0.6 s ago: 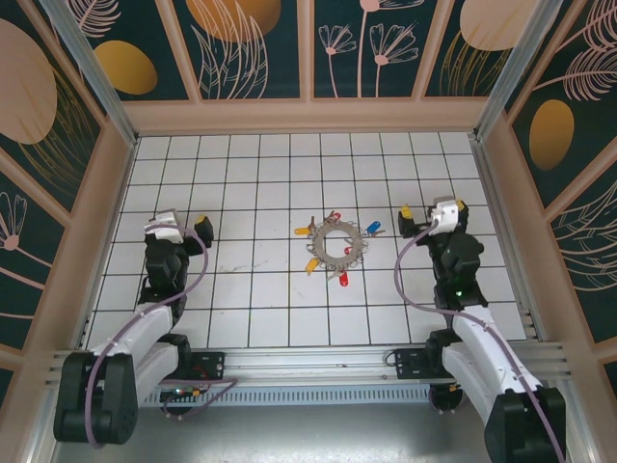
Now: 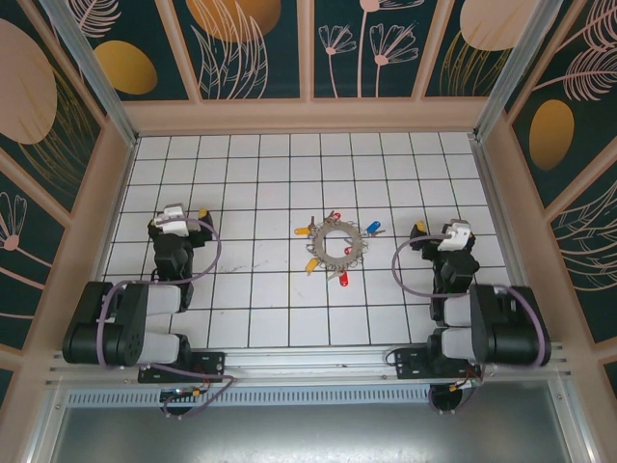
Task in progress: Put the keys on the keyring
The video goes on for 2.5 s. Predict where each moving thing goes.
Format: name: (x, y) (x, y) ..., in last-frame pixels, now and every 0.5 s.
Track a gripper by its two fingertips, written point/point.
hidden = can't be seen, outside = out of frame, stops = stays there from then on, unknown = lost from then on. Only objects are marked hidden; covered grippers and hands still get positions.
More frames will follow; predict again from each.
robot's right gripper: (423, 222)/(457, 226) (417, 205)/(450, 209) stops

